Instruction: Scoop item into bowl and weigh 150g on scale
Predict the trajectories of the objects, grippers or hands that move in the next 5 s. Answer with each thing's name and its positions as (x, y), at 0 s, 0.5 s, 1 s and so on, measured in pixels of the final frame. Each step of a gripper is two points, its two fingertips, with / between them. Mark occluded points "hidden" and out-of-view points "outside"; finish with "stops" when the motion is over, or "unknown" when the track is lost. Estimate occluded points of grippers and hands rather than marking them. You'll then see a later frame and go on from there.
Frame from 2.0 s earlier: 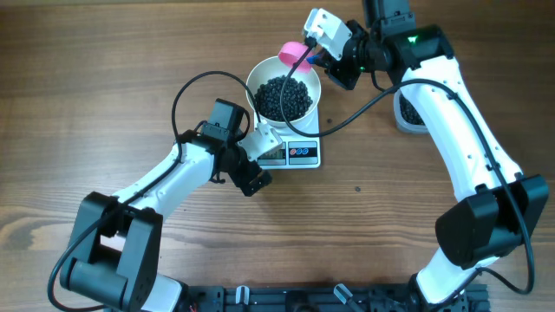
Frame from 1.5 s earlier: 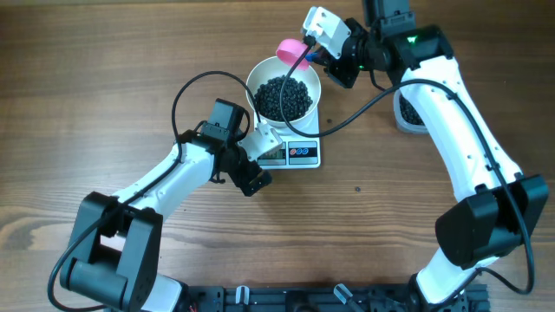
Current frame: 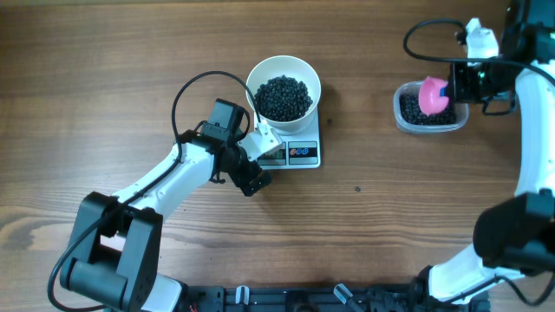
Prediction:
pink scoop with blue handle: (441, 94) (446, 95) (445, 95) (431, 98) (427, 101) (424, 104) (438, 100) (447, 89) (347, 46) (318, 53) (311, 42)
robot's right gripper: (447, 93)/(448, 93) (448, 91)/(449, 91) (447, 92)/(448, 92) (442, 94)/(443, 94) (438, 102)/(438, 102) (427, 102)/(428, 102) (445, 98)/(446, 98) (457, 90)/(458, 90) (363, 51)/(364, 51) (319, 73)/(319, 73) (320, 46)/(321, 45)

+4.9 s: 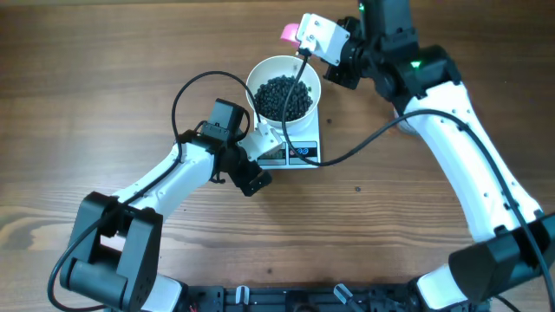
pink scoop with blue handle: (304, 38) (339, 59) (452, 91) (447, 107) (438, 111) (428, 106) (446, 80) (373, 50) (307, 62) (349, 51) (431, 94)
robot's right gripper: (319, 48)/(320, 47) (352, 62)/(352, 61) (461, 91)/(462, 90) (458, 113)/(458, 112) (441, 115)/(442, 115) (433, 107)/(433, 107) (454, 84)/(454, 85) (394, 48)/(395, 48) (321, 66)/(321, 66) (362, 57)/(362, 57) (439, 97)/(440, 97)

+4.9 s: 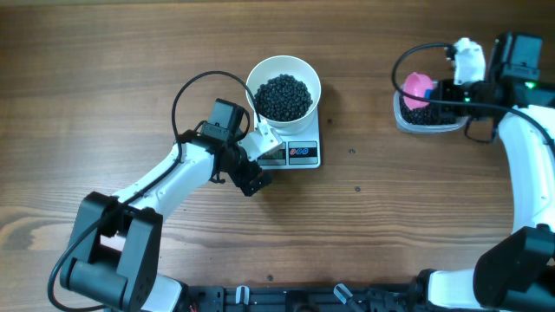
pink scoop with blue handle: (428, 93) (443, 100) (450, 102) (442, 104) (433, 106) (453, 89) (440, 87) (397, 73) (329, 61) (306, 70) (306, 69)
robot's right gripper: (433, 96)/(434, 96) (447, 102)/(448, 102) (454, 104)/(454, 104) (451, 102)/(452, 101) (433, 109)/(434, 109) (455, 93)/(456, 93) (450, 96)/(451, 96) (425, 71)/(426, 71) (329, 72)/(330, 72) (321, 75)/(321, 74) (321, 74)/(321, 74)

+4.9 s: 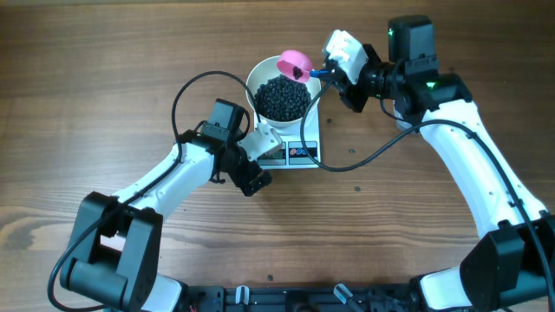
pink scoop with blue handle: (306, 69) (306, 69) (305, 69) (304, 68) (305, 68) (307, 67) (305, 68) (310, 65) (316, 63) (369, 87) (423, 110)
robot's right gripper: (321, 74)/(321, 74) (320, 74)/(320, 74) (318, 75)/(319, 74) (318, 74)/(319, 73) (321, 72)/(322, 71) (321, 72)/(322, 71) (320, 73)/(320, 73) (319, 74)/(320, 73) (331, 69)/(332, 68) (448, 86)/(448, 86) (456, 111)/(461, 114)

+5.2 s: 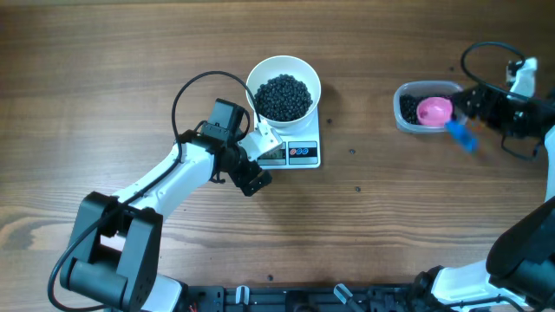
pink scoop with blue handle: (444, 120) (441, 119) (438, 119) (437, 117) (443, 107) (448, 98) (437, 101) (411, 61) (368, 48) (298, 77) (295, 81)
robot's right gripper: (453, 98)/(475, 110) (470, 54)/(494, 67) (484, 117)/(497, 143) (454, 125)/(461, 150) (454, 133)/(455, 139) (464, 116)/(464, 117) (464, 121)/(466, 122) (458, 89)/(460, 88) (343, 61)/(344, 60) (318, 78)/(319, 77) (319, 86)/(320, 85)

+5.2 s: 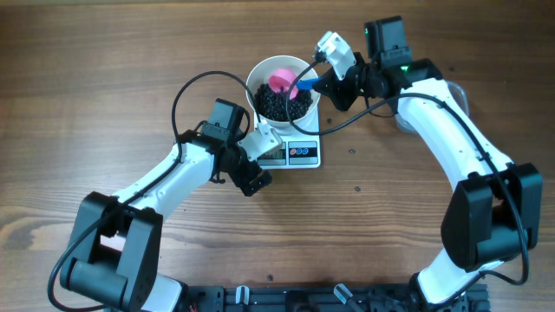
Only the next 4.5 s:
pink scoop with blue handle: (294, 83) (297, 55) (313, 56) (384, 48) (436, 94) (446, 109) stops
robot's right gripper: (316, 85)/(317, 84) (325, 61)/(326, 60) (326, 65)/(327, 64) (432, 62)/(432, 63) (460, 108)/(460, 109) (477, 77)/(505, 98) (489, 51)/(515, 72) (503, 43)/(536, 66) (448, 24)/outside (412, 150)/(481, 132)

